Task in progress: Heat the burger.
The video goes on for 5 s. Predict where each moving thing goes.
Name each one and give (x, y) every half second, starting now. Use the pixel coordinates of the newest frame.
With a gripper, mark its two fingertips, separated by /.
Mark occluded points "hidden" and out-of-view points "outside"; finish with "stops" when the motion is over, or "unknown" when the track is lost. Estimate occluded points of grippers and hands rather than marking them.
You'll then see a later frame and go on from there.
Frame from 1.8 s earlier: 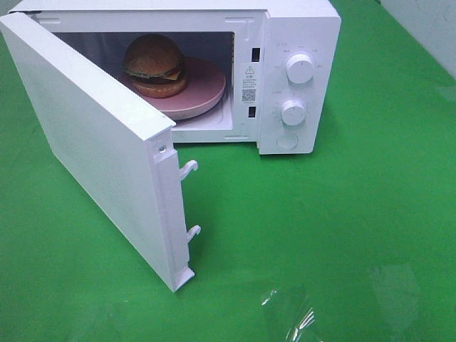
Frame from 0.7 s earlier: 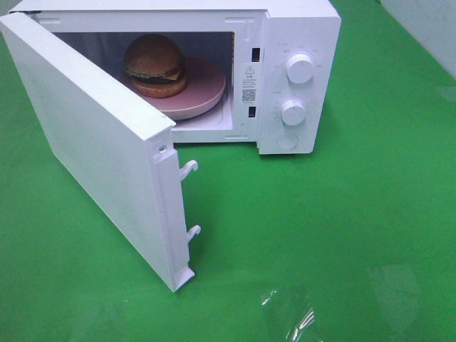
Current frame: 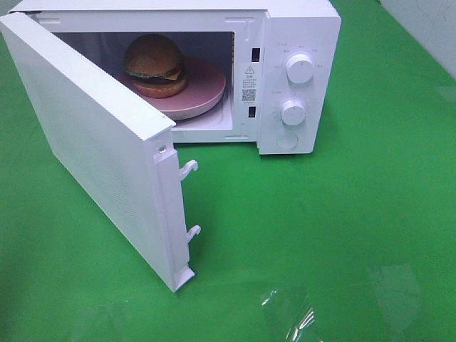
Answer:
white microwave door: (98, 139) (98, 139) (98, 139) (98, 139) (111, 133) (125, 119) (133, 104) (142, 89) stops
left gripper: outside outside outside (0, 101)/(11, 98) (4, 98)/(46, 100) (43, 92)/(105, 95) (103, 85)/(163, 85) (163, 78)/(222, 75) (182, 84)/(241, 84) (187, 141)/(255, 152) (132, 166)/(208, 182)

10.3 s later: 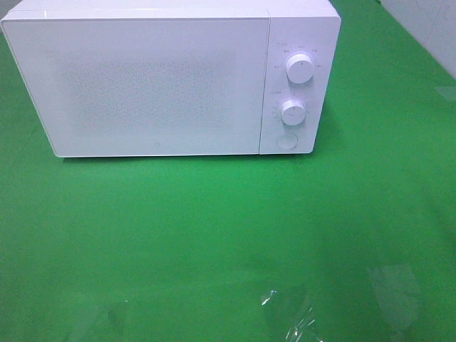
right gripper: outside (447, 81)/(455, 84) (391, 97)/(437, 100) (338, 110)/(413, 112) (297, 110)/(369, 112) (285, 106)/(349, 107) (273, 108)/(332, 109) (268, 109)/(326, 109) (266, 108)/(323, 109) (270, 103)/(324, 104) (275, 105)/(316, 106)

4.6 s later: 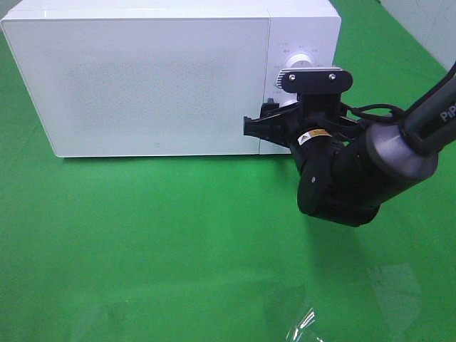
right gripper: (271, 101)/(325, 103) (276, 106)/(314, 107) (280, 109)/(306, 110) (282, 107)/(304, 115) (285, 104)/(301, 120) (289, 101)/(297, 123) (295, 100)/(291, 124) (297, 100)/(288, 123) (297, 100)/(288, 123) (294, 98)/(287, 127) (288, 96)/(287, 132)

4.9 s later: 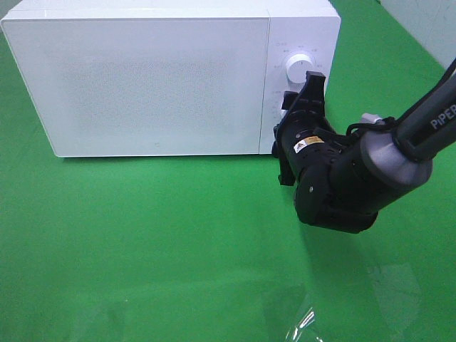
right gripper: (290, 95)/(286, 133) (278, 99)/(291, 132) (265, 102)/(295, 132) (262, 110)/(309, 128) (288, 141)/(337, 137) (362, 187)/(428, 177) outside outside outside outside outside

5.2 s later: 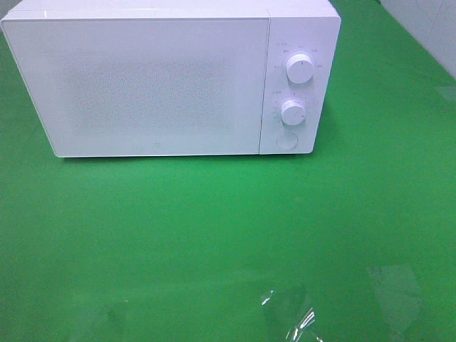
right gripper: outside outside outside outside outside outside (450, 86)/(455, 89) (433, 96)/(454, 99) (404, 112)/(451, 116) (376, 129)/(448, 132) (330, 133)/(408, 137)

